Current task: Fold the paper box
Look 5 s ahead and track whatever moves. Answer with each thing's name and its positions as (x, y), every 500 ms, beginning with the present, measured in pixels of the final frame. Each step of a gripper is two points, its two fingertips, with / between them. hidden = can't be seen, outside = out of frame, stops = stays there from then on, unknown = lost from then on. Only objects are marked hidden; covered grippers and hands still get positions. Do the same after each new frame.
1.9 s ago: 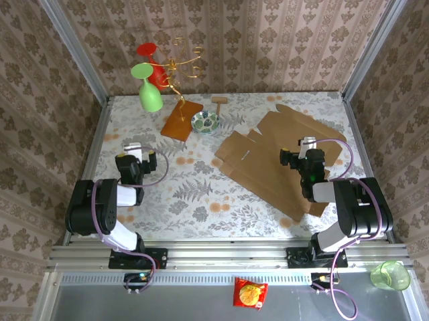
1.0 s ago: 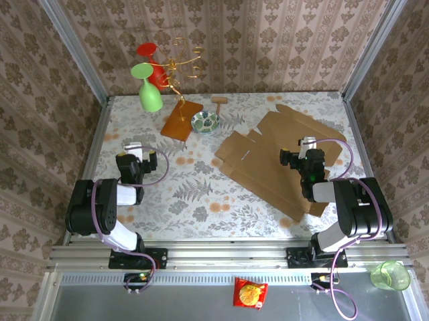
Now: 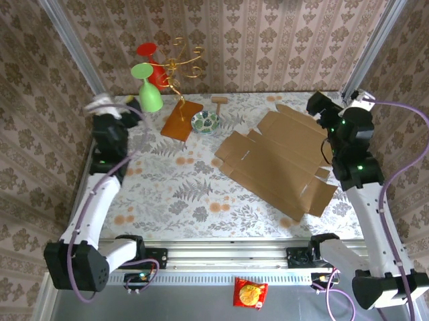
brown cardboard box: (278, 161) (278, 161) (278, 161) (279, 158) (280, 152) (281, 146) (281, 139) (280, 132) (287, 136) (284, 148) (239, 155)
robot's left gripper: (110, 108)/(132, 100) (202, 168)/(213, 163) (216, 176)/(225, 170) (220, 169)/(229, 164) (225, 168)/(227, 166) (227, 152)/(227, 152) (223, 150)/(223, 150) (223, 149)/(224, 149) (200, 114)/(214, 107) (183, 119)/(196, 113) (164, 115)/(177, 108)
robot's right gripper: (318, 94)/(341, 109) (289, 181)/(299, 190) (285, 171)/(294, 180) (284, 172)/(293, 182) (283, 171)/(291, 180) (269, 174)/(282, 176) (248, 179)/(264, 169) (259, 169)/(259, 168) (259, 133)/(260, 133) (258, 115)/(259, 115) (253, 104)/(253, 105)

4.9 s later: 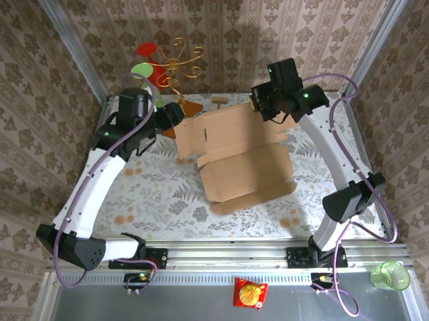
brown cardboard box: (238, 155) (245, 156) (243, 155) (243, 155) (242, 157) (241, 160) (239, 162) (238, 163) (237, 164) (238, 160) (239, 159)
robot's left gripper: (167, 118)/(180, 112) (184, 119)/(193, 107) (196, 124)/(203, 109) (204, 125)/(210, 110) (210, 123)/(214, 113) (213, 118)/(213, 118) (213, 121)/(213, 121) (213, 121)/(213, 121) (205, 123)/(208, 115) (163, 143)/(165, 141) (186, 158)/(186, 156)
robot's right gripper: (252, 102)/(253, 102) (253, 104)/(253, 104) (251, 103)/(251, 103) (251, 105)/(251, 106) (252, 107)/(252, 108) (253, 111)/(253, 112) (251, 110)/(250, 125) (245, 114)/(244, 121) (246, 115)/(246, 116) (253, 111)/(253, 111) (254, 112)/(254, 112)

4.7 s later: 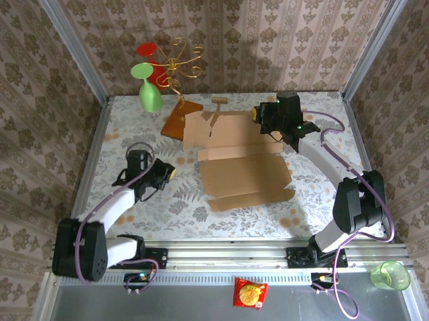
brown cardboard box: (239, 159) (240, 159) (241, 160) (244, 161) (249, 156) (250, 158) (253, 158) (255, 158) (259, 159) (264, 162) (264, 160)
robot's left gripper: (174, 169)/(175, 168) (196, 158)/(196, 156) (206, 156)/(207, 154) (206, 163)/(208, 160) (186, 168)/(191, 163) (169, 164)/(172, 160) (178, 160)/(182, 158) (195, 160)/(201, 161) (206, 159)/(212, 162) (213, 161)/(218, 164) (212, 157)/(219, 160)
robot's right gripper: (254, 111)/(254, 111) (254, 112)/(254, 112) (254, 112)/(254, 112) (251, 115)/(251, 115) (249, 115)/(249, 115) (248, 123)/(248, 123) stops

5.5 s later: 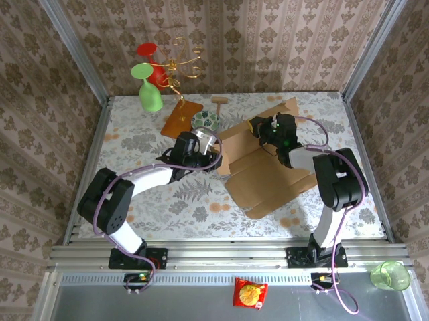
brown cardboard box: (265, 160) (265, 160) (263, 158) (256, 150) (254, 150) (254, 149) (255, 148) (255, 148) (254, 148) (245, 153) (234, 159)
robot's left gripper: (215, 155)/(222, 158) (217, 156)/(224, 158) (217, 153)/(225, 155) (212, 150)/(220, 152) (212, 148)/(220, 149) (213, 145)/(219, 146) (213, 143)/(214, 143) (213, 140)/(217, 140) (212, 139)/(213, 139) (198, 143)/(199, 143) (188, 149)/(189, 149)
robot's right gripper: (248, 121)/(248, 121) (248, 120)/(248, 121) (247, 118)/(247, 118) (244, 115)/(244, 115) (244, 115)/(244, 115) (244, 115)/(244, 115) (246, 114)/(246, 114) (246, 114)/(246, 114) (247, 113)/(246, 115) (263, 104)/(261, 119) (273, 103)/(275, 114)

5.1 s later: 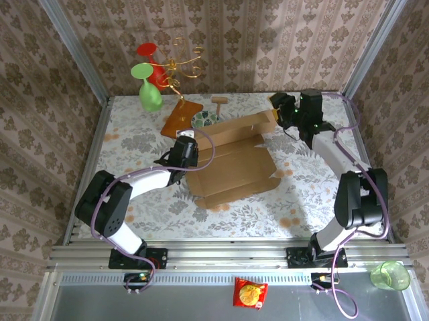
robot's right gripper: (270, 99)/(273, 110) (256, 114)/(261, 125) (256, 117)/(257, 119) (281, 117)/(285, 129) (275, 145)/(281, 157) (268, 142)/(272, 151) (264, 138)/(267, 144) (254, 143)/(256, 147) (257, 140)/(260, 145) (296, 111)/(298, 117) (278, 118)/(280, 124)

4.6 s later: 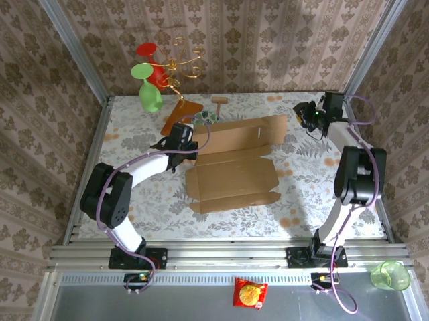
brown cardboard box: (233, 165) (233, 165) (232, 165) (233, 165) (232, 166) (231, 168) (228, 172) (226, 174) (226, 174) (228, 169) (231, 167)
robot's right gripper: (294, 109)/(296, 115) (275, 121)/(277, 127) (274, 137)/(276, 143) (277, 122)/(279, 127) (271, 120)/(273, 126) (269, 135)/(271, 140) (268, 141)/(269, 147) (268, 140)/(269, 150) (266, 141)/(266, 151) (263, 139)/(262, 150) (263, 135)/(264, 144)

